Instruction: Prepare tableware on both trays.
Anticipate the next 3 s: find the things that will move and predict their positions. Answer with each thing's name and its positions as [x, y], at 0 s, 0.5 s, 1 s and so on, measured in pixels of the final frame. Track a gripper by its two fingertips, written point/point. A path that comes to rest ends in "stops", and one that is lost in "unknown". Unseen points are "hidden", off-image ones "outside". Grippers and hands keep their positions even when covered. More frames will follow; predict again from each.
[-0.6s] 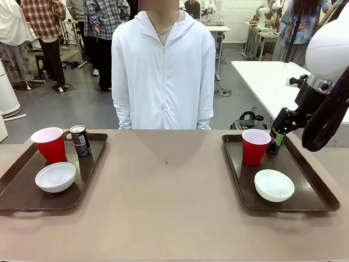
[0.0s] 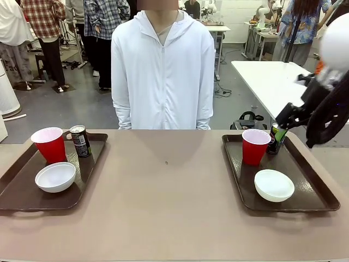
robot's right gripper: [309, 146]/[279, 140] [336, 149]/[324, 125] [323, 164]/[321, 141] [330, 163]/[327, 137] stops

